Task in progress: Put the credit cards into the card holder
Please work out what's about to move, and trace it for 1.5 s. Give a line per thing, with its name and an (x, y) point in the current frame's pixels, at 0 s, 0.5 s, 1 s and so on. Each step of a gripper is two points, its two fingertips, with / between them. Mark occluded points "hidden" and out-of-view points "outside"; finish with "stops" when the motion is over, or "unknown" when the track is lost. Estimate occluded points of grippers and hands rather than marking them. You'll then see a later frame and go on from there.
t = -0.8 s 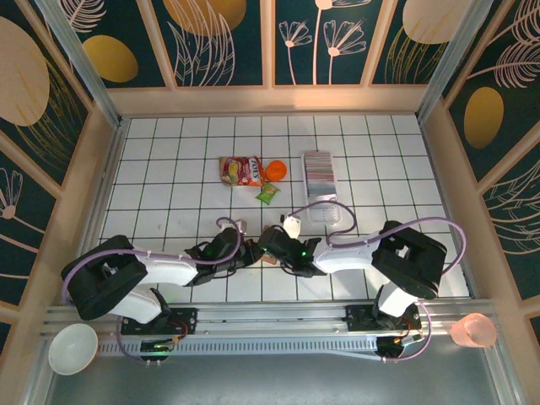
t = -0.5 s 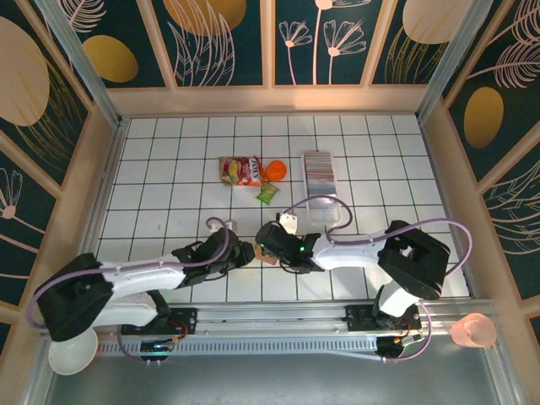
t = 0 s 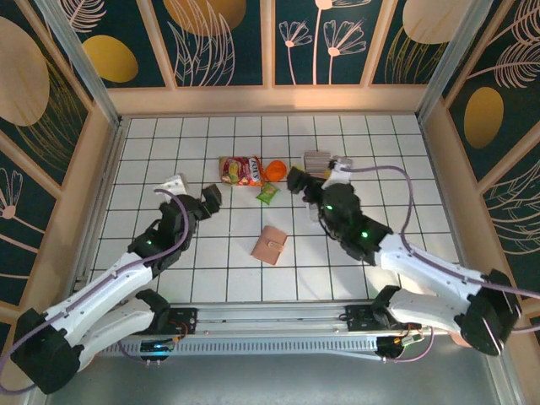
robot's left gripper: (181, 196)/(210, 186) (127, 209)/(155, 194) (134, 196)/(164, 186) (139, 190)/(169, 183)
robot's right gripper: (296, 167)/(324, 173) (364, 188)/(395, 193) (362, 189)/(391, 192) (364, 180)/(393, 183)

